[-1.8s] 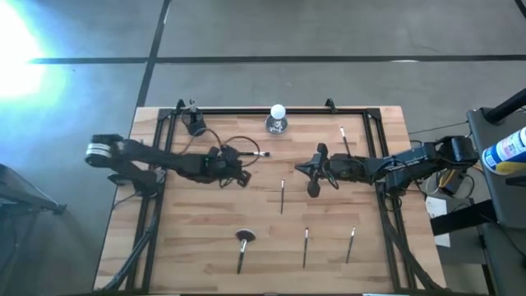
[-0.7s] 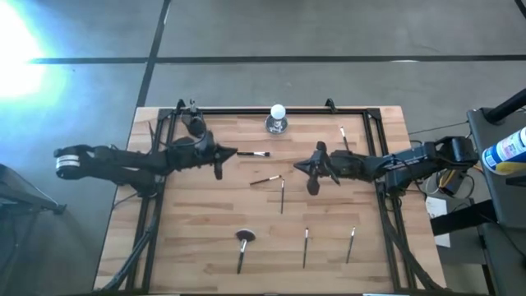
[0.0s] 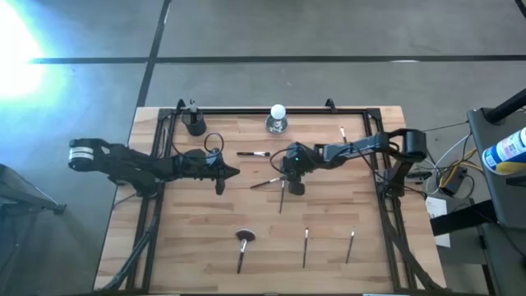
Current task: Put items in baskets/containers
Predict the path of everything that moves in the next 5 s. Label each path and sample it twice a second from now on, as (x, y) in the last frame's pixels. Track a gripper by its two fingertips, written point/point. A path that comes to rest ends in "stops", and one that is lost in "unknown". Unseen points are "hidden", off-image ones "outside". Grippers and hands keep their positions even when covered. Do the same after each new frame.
robot's left gripper: (240, 172)/(240, 172) (240, 173)/(240, 173) (244, 174)/(245, 177) (247, 177)/(248, 181) (250, 175)/(250, 179) (255, 175)/(255, 180) stops
robot's right gripper: (281, 178)/(281, 174) (278, 179)/(278, 178) (279, 176)/(279, 176) (273, 174)/(273, 174) (263, 176)/(263, 176) (265, 178)/(265, 178) (279, 178)/(280, 174) (279, 186)/(279, 181) (278, 184)/(278, 184) (267, 184)/(267, 184) (260, 181)/(260, 181)

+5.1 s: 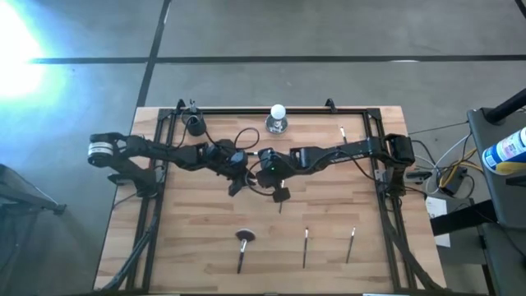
small black makeup brush: (262, 182) hidden hidden hidden (210, 106) hidden hidden hidden hidden hidden (194, 115)
robot's left gripper: (256, 178)/(256, 184) (258, 179)/(258, 185) (256, 175)/(256, 176) (245, 130)/(245, 130) (210, 95)/(210, 95) (196, 96)/(196, 96) (191, 101)/(192, 102) (190, 107)/(194, 108) (206, 110)/(207, 110) (228, 147)/(228, 147) (226, 153)/(226, 153)
robot's right gripper: (260, 181)/(260, 180) (258, 180)/(258, 180) (257, 178)/(256, 175) (264, 173)/(264, 171) (269, 172)/(269, 172) (269, 172)/(269, 172) (269, 171)/(269, 171) (271, 172)/(271, 172) (271, 169)/(271, 169) (275, 164)/(275, 164) (301, 178)/(301, 178)

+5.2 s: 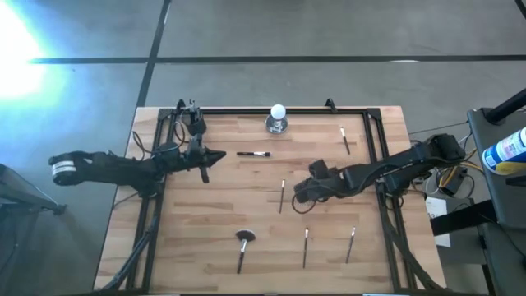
thin white-tipped makeup brush: (345, 140) (345, 140) (345, 140) (346, 140) (342, 141) (331, 144) (318, 147) (296, 155) (273, 162) (264, 165) (248, 148)
robot's left gripper: (226, 153)/(226, 153) (226, 154)/(226, 154) (226, 154)/(226, 154) (226, 154)/(226, 154) (226, 154)/(226, 154) (227, 154)/(227, 154) (236, 155)/(236, 158) (256, 159)/(256, 165) (268, 157)/(268, 163) (269, 159)/(269, 162) (255, 145)/(255, 146)
robot's right gripper: (304, 183)/(304, 182) (325, 147)/(329, 146) (338, 130)/(344, 129) (336, 129)/(341, 128) (335, 133)/(338, 132) (329, 131)/(329, 131) (310, 136)/(310, 136) (288, 144)/(288, 144) (275, 151)/(275, 151) (266, 156)/(266, 156) (272, 161)/(271, 156)

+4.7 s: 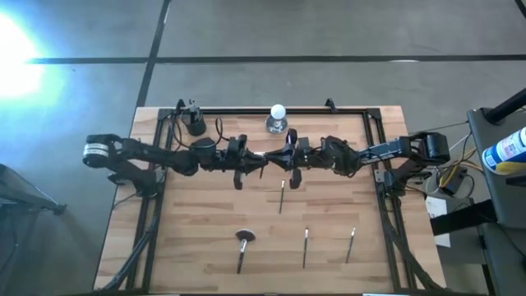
thin white-tipped makeup brush: (263, 165) (236, 134) (210, 113) (194, 110) stops
robot's left gripper: (267, 158)/(267, 159) (243, 131)/(243, 132) (205, 96)/(205, 96) (189, 103)/(190, 104) (193, 107)/(194, 107) (195, 108)/(199, 109) (222, 130)/(222, 130) (230, 148)/(231, 149) stops
robot's right gripper: (267, 158)/(266, 156) (274, 162)/(274, 157) (274, 161)/(274, 161) (275, 161)/(275, 161) (275, 161)/(275, 161) (275, 161)/(275, 161) (282, 167)/(282, 167) (316, 206)/(316, 206) (310, 231)/(313, 230) (304, 230)/(308, 229) (303, 230)/(303, 230)

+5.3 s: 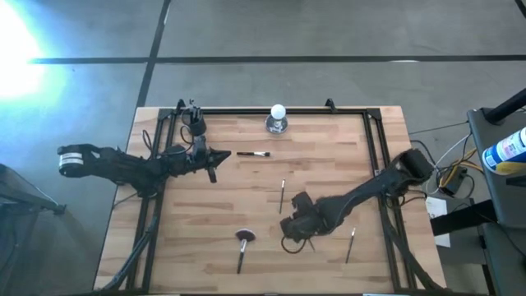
thin dark-tipped makeup brush: (307, 234) (284, 184) (282, 179) (280, 174) (275, 167) (258, 152) (242, 136) (204, 111) hidden hidden (195, 114)
robot's left gripper: (231, 153)/(231, 153) (232, 152)/(233, 152) (243, 159)/(244, 161) (271, 165)/(272, 172) (281, 165)/(282, 171) (277, 158)/(277, 159) (243, 130)/(244, 130) (202, 103)/(203, 103) (191, 99)/(191, 99) (194, 104)/(195, 104) (192, 106)/(195, 107)
robot's right gripper: (296, 216)/(296, 216) (279, 179)/(279, 179) (275, 163)/(275, 163) (279, 162)/(279, 162) (280, 164)/(280, 164) (280, 157)/(280, 156) (279, 159)/(280, 156) (281, 160)/(281, 160) stops

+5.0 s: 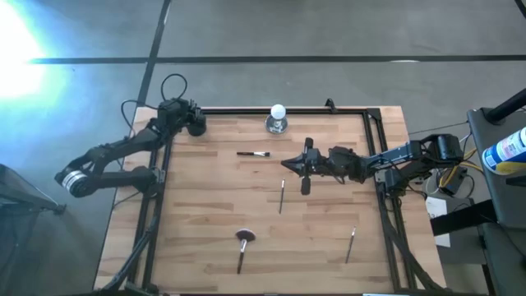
fan makeup brush: (243, 249) (243, 249) (243, 249) (243, 249) (244, 250) (244, 250) (249, 227) (255, 205) (259, 185) (259, 178) (257, 174)
robot's left gripper: (192, 106)/(195, 107) (205, 109)/(205, 109) (234, 167)/(234, 167) (230, 216)/(230, 217) (243, 233)/(242, 241) (243, 235)/(242, 240) (243, 230)/(243, 230) (246, 204)/(246, 204) (252, 181)/(252, 181) (253, 175)/(253, 175) (251, 174)/(251, 176)
robot's right gripper: (281, 163)/(281, 163) (283, 166)/(283, 166) (283, 168)/(284, 165) (282, 174)/(283, 169) (282, 181)/(283, 176) (283, 183)/(283, 178) (283, 183)/(283, 179) (283, 187)/(283, 182) (264, 196)/(266, 187) (261, 187)/(263, 183) (261, 185)/(261, 183)

